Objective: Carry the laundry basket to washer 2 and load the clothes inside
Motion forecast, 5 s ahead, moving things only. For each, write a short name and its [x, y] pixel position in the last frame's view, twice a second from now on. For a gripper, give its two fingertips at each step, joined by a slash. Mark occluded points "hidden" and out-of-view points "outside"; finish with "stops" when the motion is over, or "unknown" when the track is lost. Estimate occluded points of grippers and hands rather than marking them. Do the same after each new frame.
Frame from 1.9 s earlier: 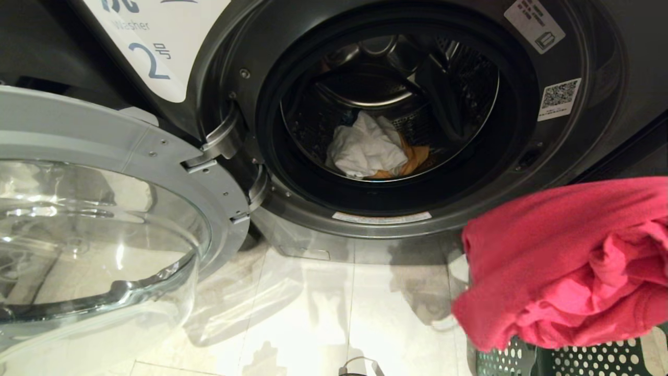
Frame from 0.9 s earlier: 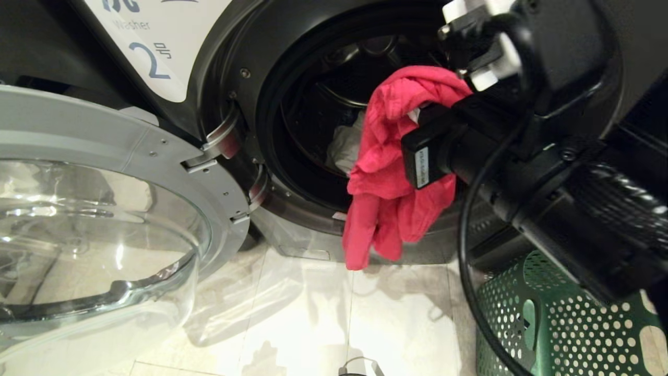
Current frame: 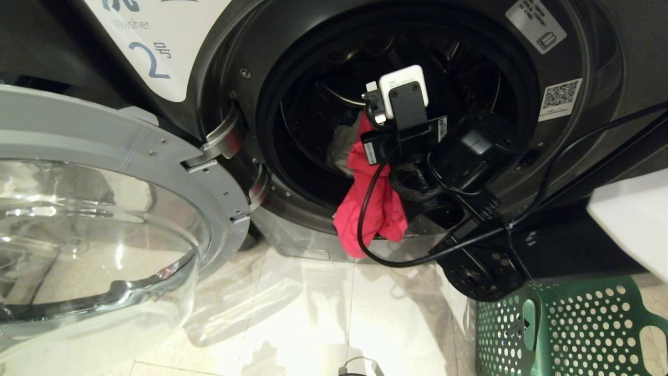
robot's right gripper: [389, 103]/[395, 102] [390, 92]/[395, 91] [420, 117]/[424, 117] [430, 129]/[435, 129] [403, 109]/[435, 108] [368, 124]/[410, 121] [363, 180]/[411, 179] [357, 203]/[406, 207] [364, 216]/[411, 217] [366, 217]/[410, 221] [373, 217]/[395, 219]

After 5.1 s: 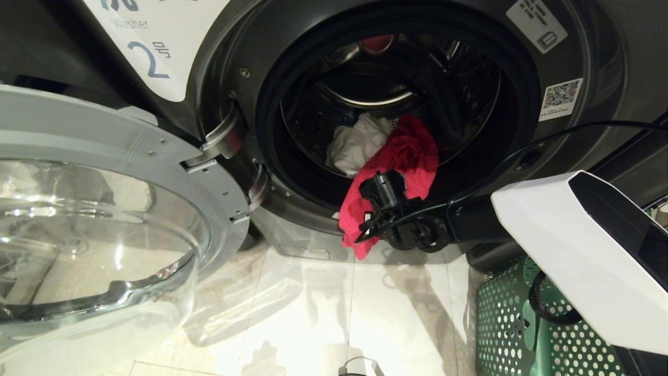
red garment: [387, 183] [387, 183] [384, 166] [381, 153] stops
robot's right gripper: [377, 217]/[391, 219] [384, 214]/[386, 215] [383, 165]/[386, 165] [379, 97]/[382, 96] [381, 119]/[384, 119] [379, 141]/[396, 136] [378, 153]/[410, 147] [374, 146]/[413, 143] [379, 128]/[426, 126] [363, 161]/[415, 157] [346, 185]/[402, 173]

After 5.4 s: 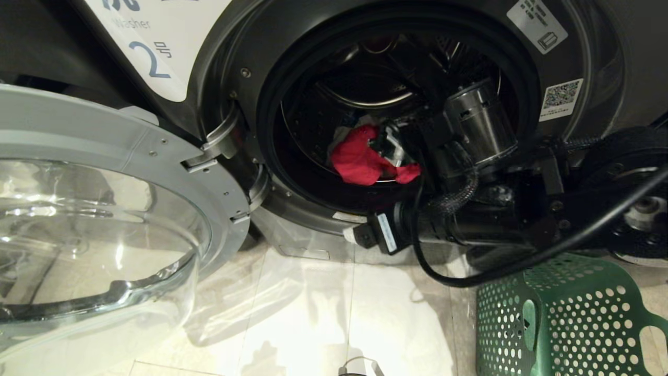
red garment: [381, 154] [381, 154] [381, 154] [381, 154] [381, 154] [381, 154] [381, 154] [381, 154] [380, 158] [378, 172] [376, 189]
round glass washer door: [92, 225] [92, 225] [92, 225] [92, 225] [92, 225] [92, 225] [92, 225] [92, 225] [94, 226] [99, 232] [108, 240]
robot's right gripper: [344, 228]/[400, 203] [406, 249]/[460, 221] [534, 255]/[567, 245] [634, 322]/[637, 321] outside outside stops

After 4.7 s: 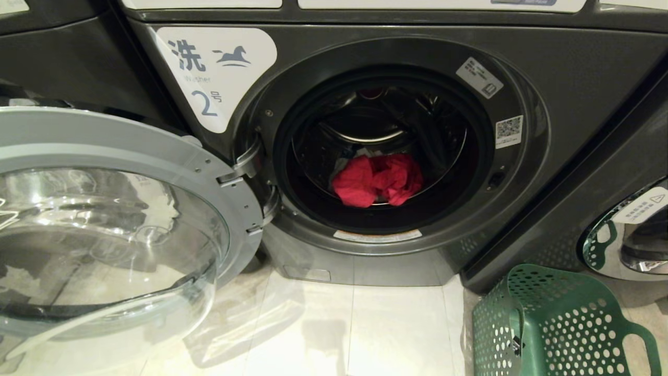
red garment: [377, 180] [375, 196] [372, 213] [372, 225] [372, 223] [371, 210] stops
round glass washer door: [102, 235] [112, 245] [124, 252] [133, 257] [135, 253] [154, 228] [158, 222] stops
robot's left gripper: outside outside outside outside outside outside outside outside outside [29, 68]/[31, 68] [84, 109]/[85, 108]

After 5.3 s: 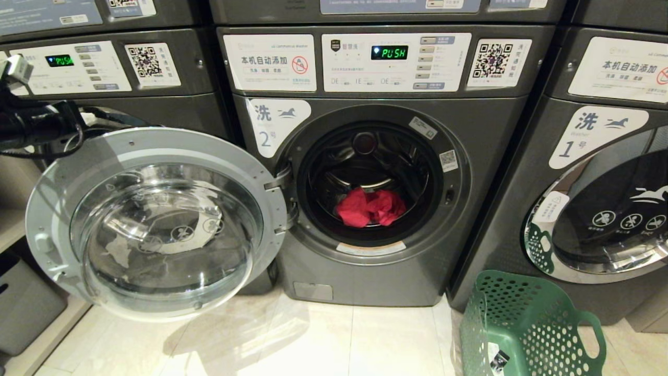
round glass washer door: [156, 222] [156, 248] [188, 271] [275, 274] [344, 252] [370, 212] [374, 190] [374, 185] stops
robot's left gripper: [99, 122]/[100, 122] [115, 154]/[116, 153] [134, 170]/[136, 169] [218, 178]/[220, 177] [276, 172]/[277, 172] [341, 155]/[342, 155] [350, 121]/[352, 121] [342, 105]/[344, 105] [317, 68]/[318, 68] [293, 35]/[295, 35] [286, 33]/[287, 33]
robot's right gripper: outside outside outside outside outside outside outside [582, 151]/[584, 150] [468, 180]/[470, 180] [464, 190]/[465, 190] [454, 184]/[455, 184]

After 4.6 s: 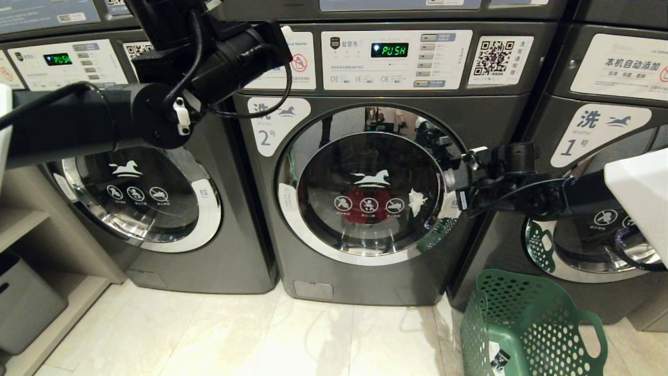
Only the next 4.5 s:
robot's left gripper: [293, 34]/[294, 33] [284, 33]/[285, 33] [265, 24]/[267, 24] [231, 80]/[233, 79] [201, 182]/[202, 182] [199, 226]/[200, 227] [208, 239]/[209, 240] [211, 246]/[212, 247] [205, 253]/[206, 253] [133, 371]/[135, 372]
robot's right gripper: [462, 190]/[463, 190] [453, 185]/[454, 185] [461, 188]/[462, 188] [502, 231]/[504, 230] outside outside outside stops

